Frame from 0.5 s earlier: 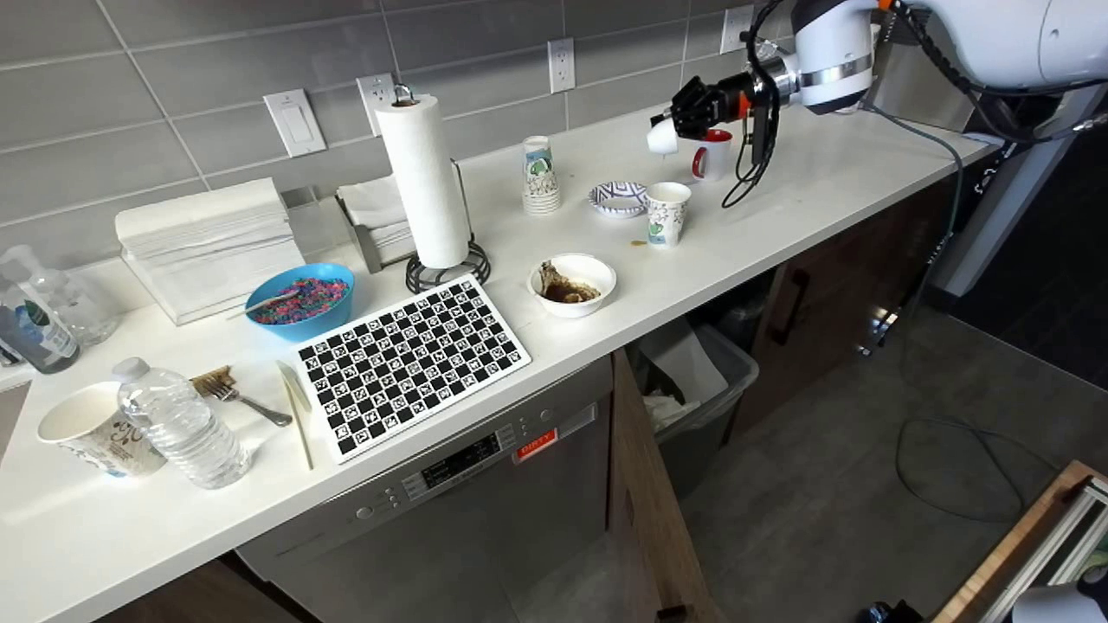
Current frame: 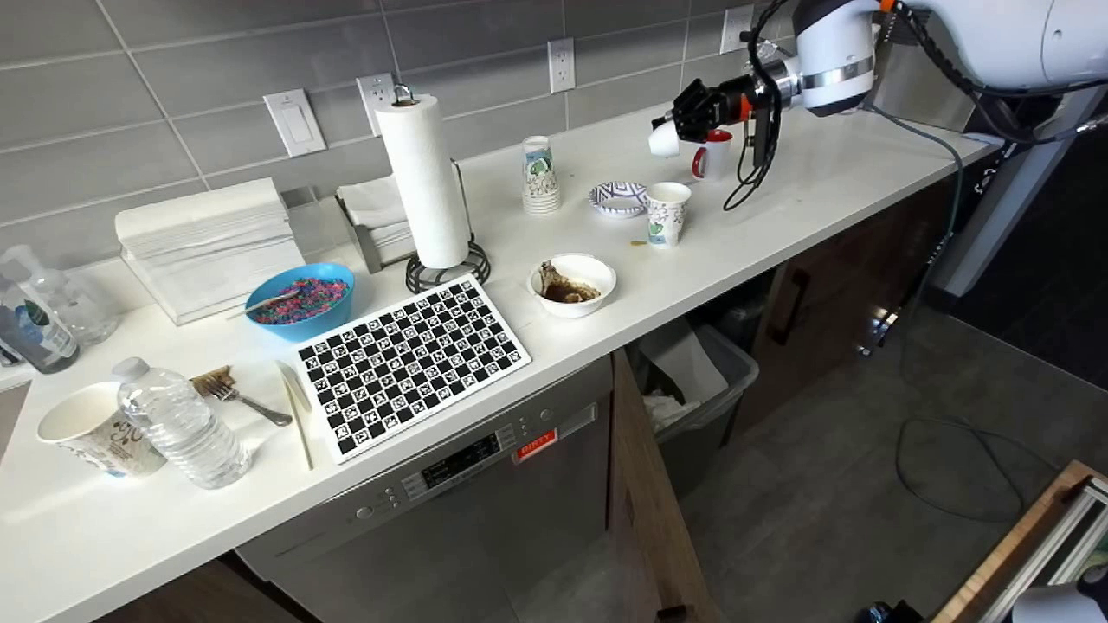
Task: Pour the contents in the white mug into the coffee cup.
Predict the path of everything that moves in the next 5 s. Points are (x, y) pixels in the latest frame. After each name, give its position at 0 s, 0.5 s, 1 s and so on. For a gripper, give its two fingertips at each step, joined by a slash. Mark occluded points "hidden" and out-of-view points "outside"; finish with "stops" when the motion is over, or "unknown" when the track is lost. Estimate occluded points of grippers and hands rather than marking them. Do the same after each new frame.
small white mug: (665, 138) (666, 145) (667, 151) (668, 158) (672, 159) (681, 156) (704, 159) (726, 175) (735, 195) (746, 209) (749, 216)
gripper: (653, 136)/(652, 132) (652, 136)/(651, 131) (657, 149)/(655, 145) (657, 155)/(655, 151) (661, 159)/(658, 156) (670, 152)/(668, 149) (697, 159)/(693, 156) (718, 175)/(714, 173) (728, 196)/(723, 194) (741, 210)/(736, 209) (746, 218)/(741, 218)

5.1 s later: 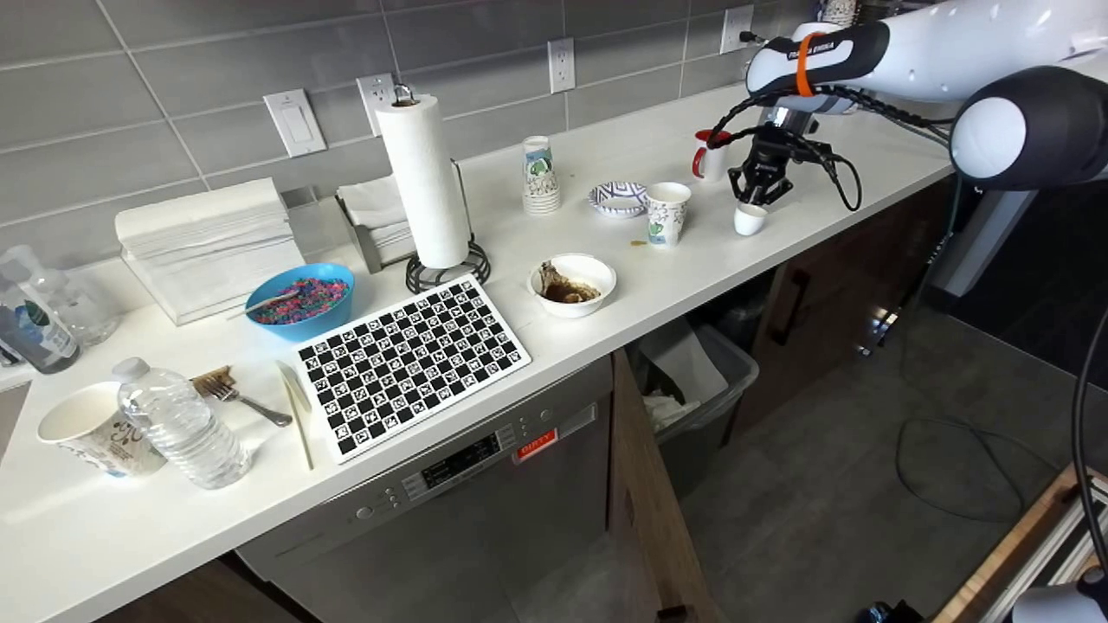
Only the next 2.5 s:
gripper: (746, 220)/(741, 220) (746, 222)/(741, 221) (757, 213)/(731, 208) (764, 172)/(724, 163) (753, 122)/(714, 115) (748, 106)/(712, 102)

